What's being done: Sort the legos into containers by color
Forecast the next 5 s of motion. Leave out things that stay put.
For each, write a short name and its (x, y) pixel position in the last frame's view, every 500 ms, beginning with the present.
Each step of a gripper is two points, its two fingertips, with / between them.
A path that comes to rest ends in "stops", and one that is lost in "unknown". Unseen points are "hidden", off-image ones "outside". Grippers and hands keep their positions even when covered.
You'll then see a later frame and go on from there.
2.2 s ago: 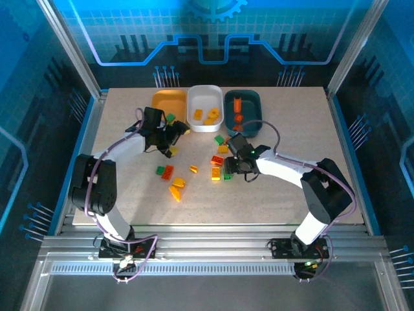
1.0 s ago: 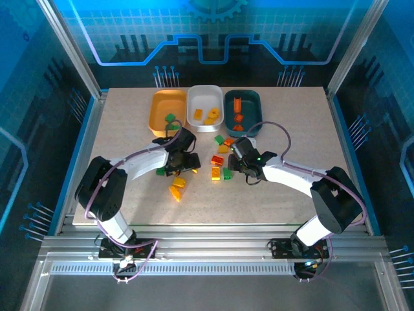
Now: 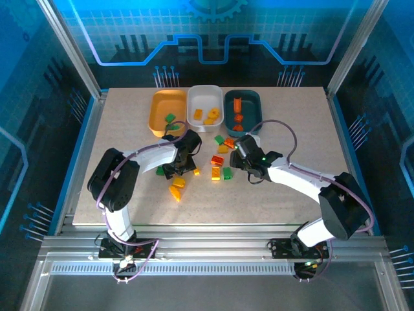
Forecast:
red-orange long lego brick: (175, 170) (175, 170) hidden hidden hidden (250, 122) (250, 122) (250, 122) hidden hidden hidden
robot's left gripper: (172, 175)/(187, 169) (172, 172)/(180, 169) (177, 167)/(183, 166) (208, 139)/(214, 138) (236, 118)/(242, 117) (231, 118)/(249, 117) (180, 163)/(196, 154) (177, 173)/(191, 163) (175, 174)/(190, 164) (164, 178)/(180, 166) (161, 185)/(177, 172)
robot's right gripper: (236, 158)/(250, 160) (240, 159)/(254, 161) (270, 156)/(284, 164) (270, 157)/(283, 166) (272, 155)/(285, 164) (267, 155)/(282, 163) (237, 149)/(253, 149) (236, 151)/(250, 147) (239, 150)/(245, 147) (232, 133)/(239, 131) (206, 113)/(216, 111)

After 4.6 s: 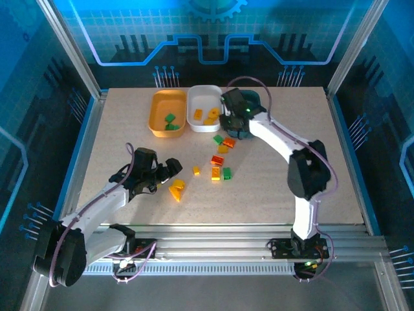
robot's left gripper: (163, 180)/(179, 168) (161, 186)/(177, 173) (151, 188)/(166, 172) (147, 191)/(158, 173) (146, 191)/(156, 172) (147, 191)/(157, 172) (152, 196)/(166, 179) (158, 195)/(171, 179) (147, 190)/(157, 172) (145, 194)/(153, 174) (146, 196)/(154, 177)
robot's right gripper: (225, 123)/(232, 122) (206, 113)/(217, 111) (192, 155)/(204, 149) (174, 198)/(183, 190) (172, 198)/(181, 192) (178, 192)/(183, 188) (207, 132)/(213, 130) (204, 110)/(211, 110) (181, 161)/(193, 154) (173, 198)/(183, 189) (174, 191)/(178, 188)

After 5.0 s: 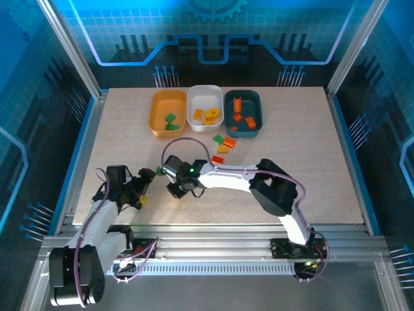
yellow curved lego piece: (177, 194) hidden (195, 113) (195, 113) (195, 113) hidden hidden (195, 111) stops
yellow rounded lego brick: hidden (180, 178) (180, 178) (181, 178) (184, 172) hidden (203, 118) stops
robot's left gripper: (146, 196)/(154, 177) (154, 192)/(167, 176) (156, 190)/(171, 175) (173, 176)/(190, 167) (177, 180)/(185, 177) (194, 136)/(201, 134) (200, 113)/(210, 109) (185, 106)/(206, 97) (159, 145)/(168, 126) (161, 134)/(168, 114) (161, 134)/(169, 114)
robot's right gripper: (174, 191)/(178, 187) (203, 111)/(208, 111) (205, 108)/(217, 109) (222, 120)/(235, 120) (237, 156)/(250, 156) (255, 156)/(267, 159) (259, 153)/(271, 157) (238, 157)/(251, 157) (187, 166)/(199, 161) (194, 170)/(199, 168) (202, 130)/(208, 129)

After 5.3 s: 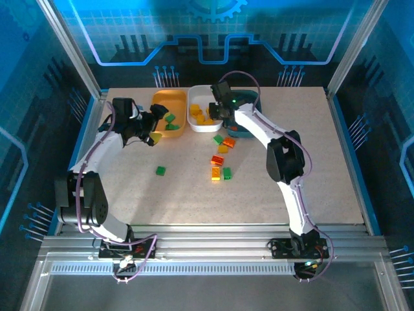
robot's left gripper: (161, 134)/(169, 114) (162, 135)/(169, 116) (155, 134)/(170, 120) (149, 171)/(169, 164) (154, 174)/(171, 170) (169, 171)/(183, 169) (168, 171)/(182, 169) (167, 171)/(179, 165) (167, 171)/(174, 165) (170, 161)/(176, 157) (167, 112)/(173, 107)
robot's right gripper: (213, 113)/(219, 113) (208, 116)/(219, 116) (222, 137)/(235, 136) (238, 159)/(251, 159) (238, 159)/(251, 160) (236, 161)/(249, 162) (235, 162)/(248, 163) (234, 162)/(247, 163) (233, 163)/(245, 163) (233, 163)/(245, 164) (235, 158)/(248, 159)

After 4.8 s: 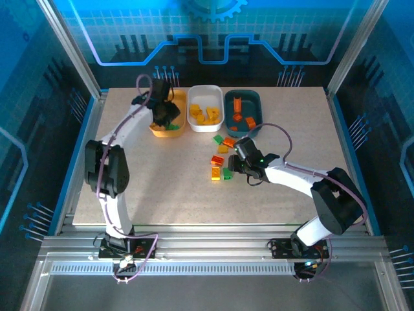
green lego brick: (227, 174) (227, 174) (227, 174) (229, 175) (231, 176) hidden hidden hidden (172, 115) stops
yellow rectangular lego brick: (215, 174) (215, 174) (215, 174) (211, 179) (208, 183) (208, 183) (208, 183) (208, 183) (208, 183) hidden hidden
robot's left gripper: (169, 120)/(175, 115) (170, 114)/(183, 104) (164, 146)/(177, 132) (158, 173)/(172, 159) (157, 190)/(171, 176) (156, 195)/(170, 181) (158, 197)/(173, 182) stops
robot's right gripper: (233, 162)/(246, 163) (235, 156)/(250, 157) (223, 166)/(236, 165) (224, 168)/(235, 167) (228, 173)/(236, 172) (222, 160)/(229, 159) (170, 126)/(177, 124) (168, 114)/(179, 111) (196, 148)/(212, 142) (203, 185)/(219, 175) (208, 170)/(217, 166)

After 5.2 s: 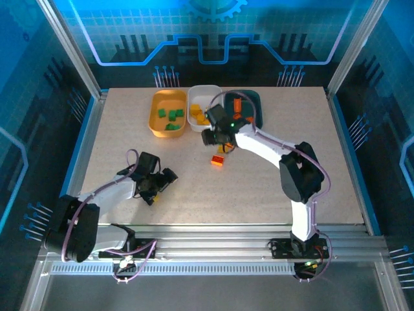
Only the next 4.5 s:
red-orange lego brick: (217, 161) (217, 161) (217, 161) hidden hidden hidden hidden hidden (239, 128) hidden
robot's left gripper: (160, 198)/(176, 183) (161, 201)/(175, 184) (161, 195)/(179, 184) (170, 171)/(189, 163) (166, 180)/(185, 172) (177, 187)/(195, 178) (178, 185)/(195, 177) (177, 185)/(195, 176) (165, 184)/(182, 174) (154, 185)/(170, 172)
robot's right gripper: (207, 138)/(217, 136) (202, 111)/(216, 109) (216, 132)/(235, 131) (207, 154)/(225, 156) (212, 155)/(222, 156) (239, 116)/(249, 119) (238, 111)/(254, 116) (214, 145)/(230, 144) (219, 149)/(227, 149) (212, 135)/(220, 134)

